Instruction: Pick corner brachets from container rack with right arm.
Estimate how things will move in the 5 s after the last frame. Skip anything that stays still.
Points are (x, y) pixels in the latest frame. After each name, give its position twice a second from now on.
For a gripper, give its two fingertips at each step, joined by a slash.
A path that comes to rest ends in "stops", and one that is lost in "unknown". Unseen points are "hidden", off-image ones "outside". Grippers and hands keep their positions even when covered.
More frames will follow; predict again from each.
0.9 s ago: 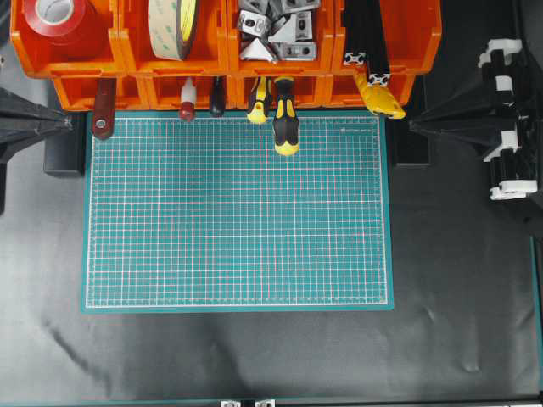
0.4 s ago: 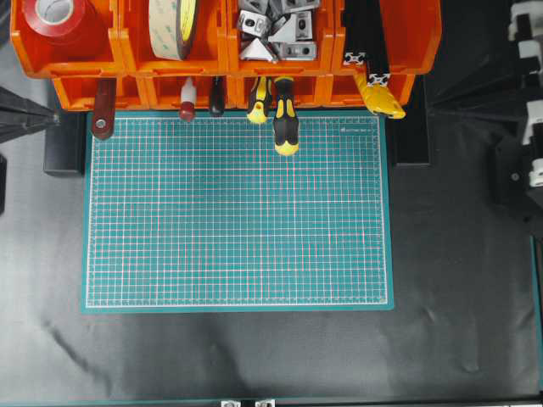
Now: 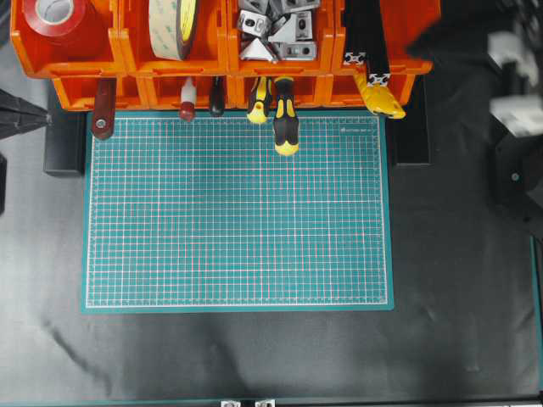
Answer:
robot's left gripper: (45, 104)/(45, 112) (44, 104)/(43, 112) (43, 104)/(42, 112) (43, 104)/(43, 112) (43, 104)/(43, 112) (39, 103)/(39, 110) (39, 102)/(38, 110) (39, 100)/(38, 108) (32, 96)/(32, 104) (15, 93)/(14, 101) (13, 91)/(12, 99)
robot's right gripper: (408, 39)/(409, 26) outside (296, 10)/outside (267, 19)/outside (263, 15)/outside (275, 9)/outside (268, 6)/outside outside (307, 48)/(308, 6) (357, 231)/(351, 193) (308, 266)/(303, 235)

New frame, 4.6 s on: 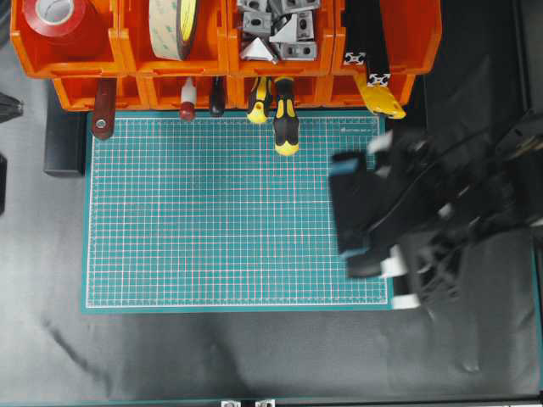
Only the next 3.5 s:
robot's right gripper: (352, 251)/(346, 216) (297, 265)/(292, 236) (267, 254)/(262, 226) (262, 252)/(256, 222) (261, 267)/(250, 210) (287, 292)/(272, 236) (317, 297)/(306, 230) (327, 287)/(318, 219)

